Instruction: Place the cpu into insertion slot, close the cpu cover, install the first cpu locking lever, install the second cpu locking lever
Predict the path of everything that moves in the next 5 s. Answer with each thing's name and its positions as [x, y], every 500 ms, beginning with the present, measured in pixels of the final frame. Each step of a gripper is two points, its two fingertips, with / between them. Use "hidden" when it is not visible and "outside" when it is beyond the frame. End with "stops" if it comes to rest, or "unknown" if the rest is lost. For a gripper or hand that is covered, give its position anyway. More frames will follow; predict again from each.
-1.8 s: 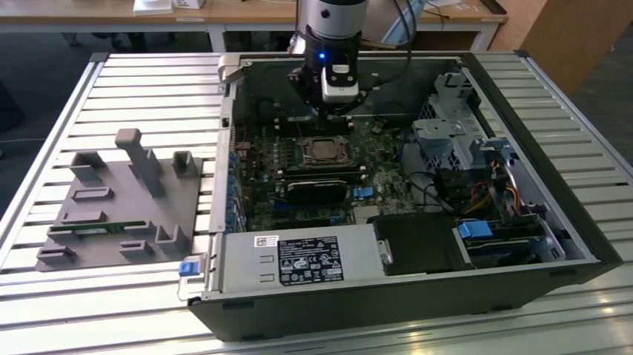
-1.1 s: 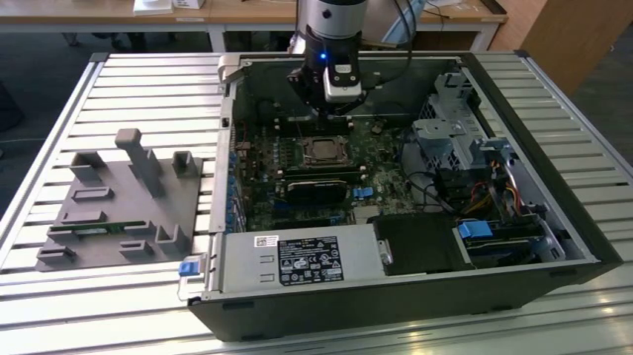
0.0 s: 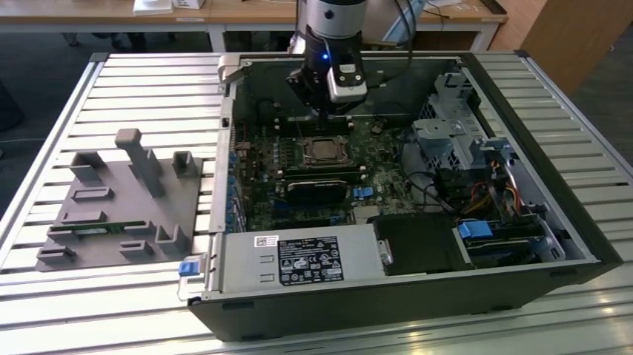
gripper: [323, 131]/[323, 131] [323, 132]/[323, 131] [323, 132]/[323, 132] [323, 132]/[323, 132] [323, 131]/[323, 130] [323, 129]/[322, 129] [319, 129]/[319, 129] [317, 130]/[317, 130] [316, 130]/[316, 130] [311, 130]/[310, 130] [306, 130]/[306, 130]

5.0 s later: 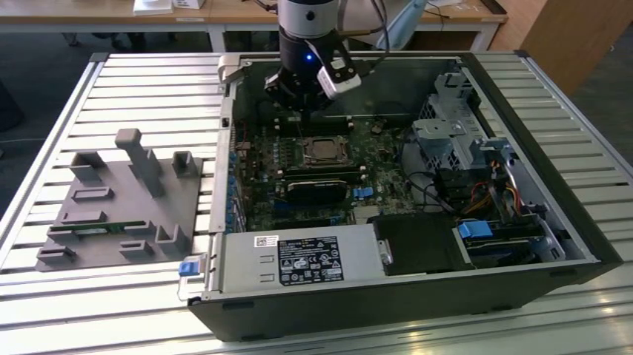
thin metal CPU locking lever: [299, 127] [299, 127] [299, 127] [299, 127] [299, 127] [299, 127] [299, 127] [299, 127] [303, 128] [308, 129] [313, 129]
gripper: [306, 130]/[306, 130] [301, 130]/[301, 130] [296, 130]/[296, 130] [294, 129]/[293, 129] [291, 127]/[291, 127] [290, 126]/[289, 126] [289, 122]/[289, 122] [291, 121]/[291, 121] [300, 120]/[300, 120] [309, 121]/[309, 121] [316, 122]/[315, 122]

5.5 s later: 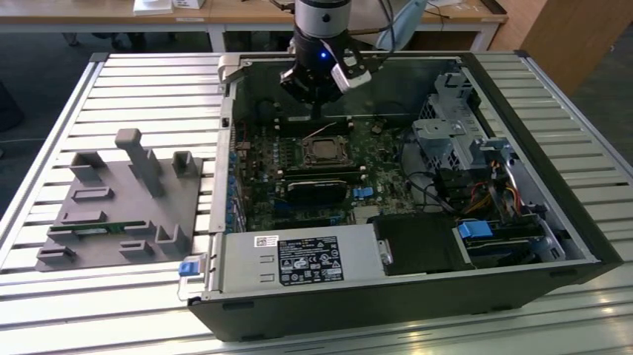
gripper: [316, 120]/[315, 120] [316, 122]/[316, 122] [321, 123]/[320, 123] [322, 124]/[321, 124] [323, 126]/[322, 126] [323, 126]/[323, 126] [324, 127]/[324, 127] [325, 128]/[325, 128] [327, 128]/[326, 128] stops

